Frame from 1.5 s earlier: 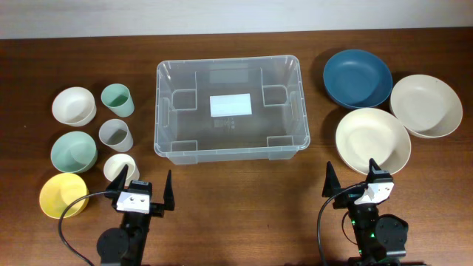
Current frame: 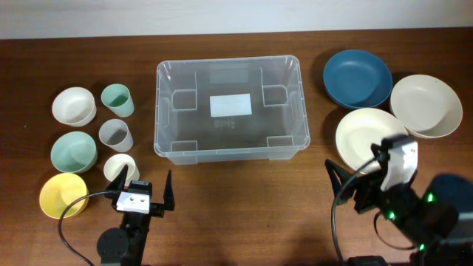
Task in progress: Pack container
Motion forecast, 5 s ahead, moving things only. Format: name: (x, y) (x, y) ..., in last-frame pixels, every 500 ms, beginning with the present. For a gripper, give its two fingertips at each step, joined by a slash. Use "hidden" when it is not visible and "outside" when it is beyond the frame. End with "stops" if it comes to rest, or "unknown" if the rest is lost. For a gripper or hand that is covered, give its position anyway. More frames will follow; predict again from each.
large cream bowl: (373, 142) (373, 142) (373, 142) (373, 142) (372, 141) (370, 141) (368, 141) (359, 142) (359, 142) (355, 138) (349, 134)
robot's right gripper: (327, 159)/(367, 144) (390, 142)/(423, 172) (391, 151)/(413, 183) (385, 150)/(405, 180) (385, 154)/(398, 173) (388, 167)/(390, 170) (382, 173)/(383, 173) (398, 162)/(398, 162) (401, 160)/(408, 173) (389, 165)/(395, 175) (376, 157)/(383, 167)

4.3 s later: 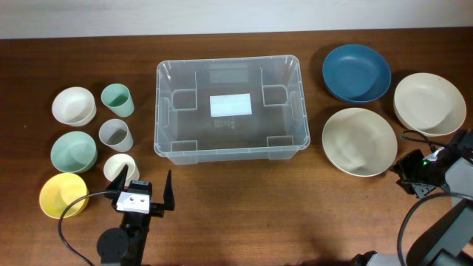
large cream bowl: (359, 142) (351, 135) (345, 132) (345, 132) (345, 132) (345, 132) (346, 129) (366, 119) (367, 97) (268, 92) (216, 84)
robot's right gripper: (390, 169)/(396, 179) (376, 158)/(384, 167) (377, 141)/(392, 159) (359, 146)/(377, 162) (360, 151)/(377, 166) (364, 148)/(375, 158) (368, 151)/(368, 151) (373, 146)/(373, 146) (397, 112)/(397, 112) (270, 104)/(270, 105) (249, 90)/(249, 90)

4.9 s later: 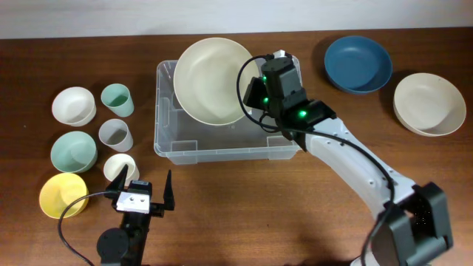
large cream bowl: (217, 81) (212, 93) (207, 105) (207, 114) (207, 118) stops
robot's right gripper: (252, 85)/(252, 85) (241, 97)/(241, 97) (236, 109)/(237, 109) (234, 112)/(237, 113) (224, 110)/(244, 116) (239, 105)/(258, 111) (248, 96)/(249, 96) (376, 63)/(405, 90) (429, 92)/(450, 123) (426, 110)/(443, 141) (424, 122)/(438, 152)

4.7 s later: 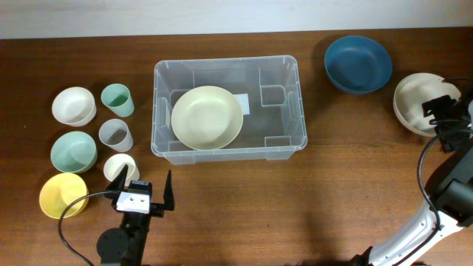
large beige bowl: (429, 104) (429, 104) (431, 104) (436, 103) (442, 102) (392, 81) (304, 48) (221, 74) (209, 95) (205, 105) (202, 112)
robot's right gripper: (427, 117)/(442, 147) (424, 125)/(436, 151) (424, 134)/(430, 145) (437, 140)/(437, 140) (451, 141)/(451, 141) (456, 106)/(456, 106) (347, 50)/(347, 50) (249, 88)/(249, 88) (243, 103)/(243, 103) (239, 110)/(239, 111) (233, 113)/(235, 113)

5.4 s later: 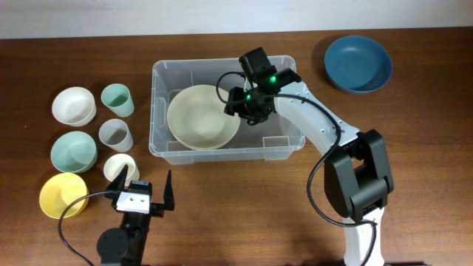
robot's right gripper: (226, 111)/(242, 115) (227, 111)/(246, 114) (218, 96)/(221, 96) (189, 122)/(189, 122) (193, 131)/(193, 131) (194, 139)/(194, 139) (193, 142)/(193, 142) (191, 146)/(191, 146) (192, 146)/(192, 145) (194, 146)/(194, 146) (237, 64)/(267, 67)

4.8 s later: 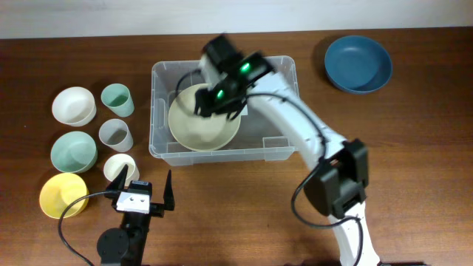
large blue bowl: (358, 64) (358, 64) (358, 64) (358, 64) (358, 65) (355, 69) (352, 70) (350, 59) (298, 47) (224, 79) (199, 106)
robot's right gripper: (198, 113)/(214, 110) (341, 31)/(371, 50) (358, 61)/(383, 82) (357, 77)/(379, 98) (363, 85)/(378, 100) (365, 94)/(371, 101) (371, 96)/(371, 96) (366, 81)/(366, 81) (351, 37)/(351, 37) (242, 85)/(242, 85) (232, 101)/(232, 101)

